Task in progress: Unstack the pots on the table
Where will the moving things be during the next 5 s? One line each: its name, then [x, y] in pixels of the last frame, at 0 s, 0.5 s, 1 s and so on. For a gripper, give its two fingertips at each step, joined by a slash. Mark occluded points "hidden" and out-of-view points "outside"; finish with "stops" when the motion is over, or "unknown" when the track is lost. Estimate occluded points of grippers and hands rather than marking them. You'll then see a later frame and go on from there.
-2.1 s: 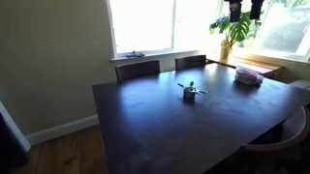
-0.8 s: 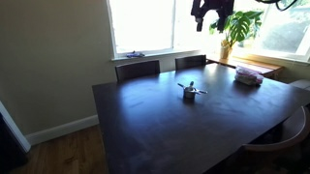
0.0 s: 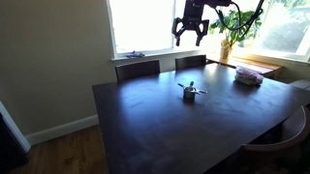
gripper: [196, 46]/[178, 46] [195, 49]/[177, 49] [197, 55]/[180, 55] [195, 67]/[180, 68] [192, 74]/[177, 75] [196, 73]/[182, 74] [196, 71]/[184, 74] [193, 71]/[181, 74] [191, 80]/[180, 83] [190, 85]/[180, 88] [191, 88]/[180, 91]

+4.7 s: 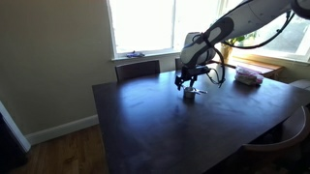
small metal pot: [190, 90] [190, 90] [190, 90] [190, 90] [192, 92] [197, 95] [203, 99] stops
large metal pot: [190, 92] [190, 92] [190, 92] [190, 92] [192, 94] [197, 97] [203, 101] [205, 102] stops
gripper: [191, 87]/[180, 90] [190, 89]/[179, 92] [191, 91]/[180, 95] [192, 93]/[182, 97] [194, 94]/[185, 98] [200, 98]/[192, 102] [207, 100]/[201, 105] [207, 97]/[201, 104] [204, 91]/[198, 97] [207, 95]/[200, 101] [204, 97]/[200, 100]

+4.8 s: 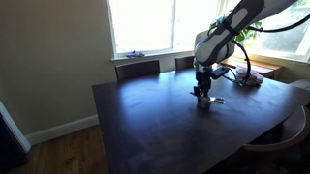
gripper: [206, 97]/[200, 102] [203, 95]/[199, 98] [203, 96]/[198, 99] [201, 95]/[197, 97] [202, 95]/[197, 98] [201, 96]/[197, 98] [201, 96]/[197, 98] [201, 95]/[200, 96] [204, 96]/[204, 96] [203, 94]/[202, 95] [197, 87]/[196, 87]

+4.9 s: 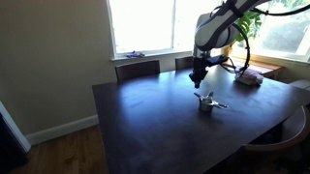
small metal pot: [207, 102] [207, 102] [207, 102] [207, 102] [207, 102] [208, 102] [208, 102] [208, 102] [207, 98] [203, 92] [192, 91]
gripper: [198, 88]/[197, 88] [197, 87]/[195, 87] [204, 92]/[200, 94] [206, 99]/[203, 101] [207, 100]/[203, 103] [208, 102]/[203, 105] [207, 104]/[205, 105] [206, 104]/[205, 104] [204, 100]/[204, 100] [201, 94]/[200, 94] [189, 92]/[189, 93]

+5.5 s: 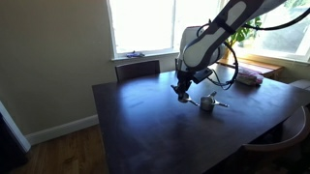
small metal pot: [184, 98] [184, 103] [183, 106] stops
gripper: [181, 99]/[180, 99] [181, 103]/[181, 104] [183, 102]/[180, 105] [190, 92]/[182, 98] [204, 87]/[193, 93] [216, 87]/[203, 91] [221, 90]/[207, 94] [221, 93]/[207, 97] [219, 95]/[206, 99] [216, 97]/[206, 100] [212, 100]/[208, 101]

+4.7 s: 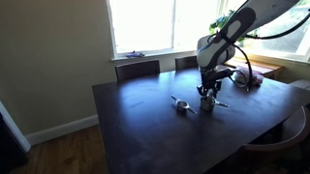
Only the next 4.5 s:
large metal pot: [208, 103] [205, 102] [202, 100] [202, 99] stops
gripper: [215, 98]/[207, 101] [211, 100]/[209, 100] [209, 98]/[208, 99] [207, 96]/[206, 97] [206, 93]/[205, 94] [207, 92]/[206, 93] [205, 88]/[204, 89] [203, 85]/[202, 86] [207, 85]/[201, 90] [207, 85]/[197, 90]

